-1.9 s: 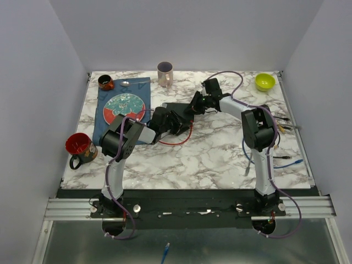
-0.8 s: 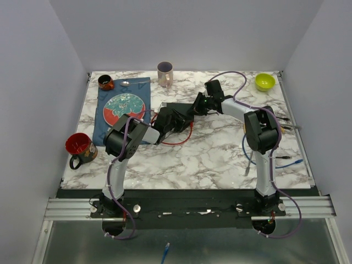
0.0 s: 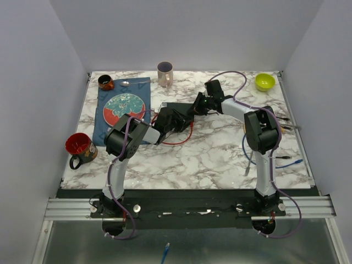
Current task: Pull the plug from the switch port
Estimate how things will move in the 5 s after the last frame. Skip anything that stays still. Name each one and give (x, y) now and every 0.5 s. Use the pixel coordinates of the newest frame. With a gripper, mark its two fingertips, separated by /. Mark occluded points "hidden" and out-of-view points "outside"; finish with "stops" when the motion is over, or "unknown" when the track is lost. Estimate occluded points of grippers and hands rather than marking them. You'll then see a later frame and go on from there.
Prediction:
red ethernet cable: (171, 133) (171, 133) (171, 133) (171, 133) (171, 133) (171, 133) (171, 133) (170, 132) (169, 134) (180, 138) (196, 146)
robot's left gripper: (190, 123)/(192, 119) (190, 123)/(191, 121) (191, 122)/(191, 122) (191, 121)/(191, 121) (191, 121)/(191, 121) (191, 121)/(191, 121) (190, 122)/(190, 122) (189, 122)/(189, 122) (188, 127)/(188, 127) (197, 122)/(197, 122) (216, 137)/(222, 134)
robot's right gripper: (188, 113)/(189, 113) (188, 113)/(189, 113) (189, 113)/(190, 114) (195, 118)/(196, 119) (195, 119)/(196, 120) (196, 126)/(197, 126) (193, 119)/(194, 120) (192, 118)/(192, 118) (190, 116)/(193, 117) (199, 110)/(206, 113) (208, 116)/(216, 119)

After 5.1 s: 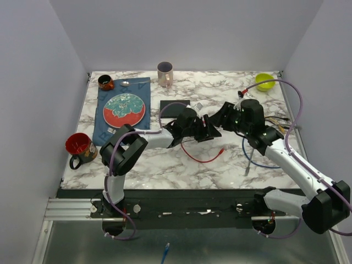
black network switch: (175, 109) (175, 109) (175, 109) (175, 109) (175, 109) (175, 109) (175, 109) (175, 109) (175, 109) (175, 109) (182, 117)
red ethernet cable: (200, 147) (201, 143) (201, 143) (208, 151) (256, 126) (260, 147) (261, 146) (262, 146) (264, 144) stops
robot's left gripper: (213, 137)/(220, 134) (176, 127)/(185, 122) (150, 145)/(160, 141) (149, 151)/(159, 147) (150, 151)/(160, 147) (151, 152)/(163, 148) (145, 156)/(159, 148) (161, 110)/(162, 109) (152, 102)/(152, 102) (158, 109)/(158, 109) (165, 112)/(165, 112)
robot's right gripper: (210, 118)/(217, 120) (201, 138)/(209, 139) (186, 158)/(195, 155) (193, 154)/(193, 154) (229, 113)/(229, 113) (241, 129)/(251, 132) (202, 124)/(210, 124) (190, 110)/(190, 110) (198, 108)/(198, 108) (192, 109)/(192, 109) (197, 115)/(197, 115)

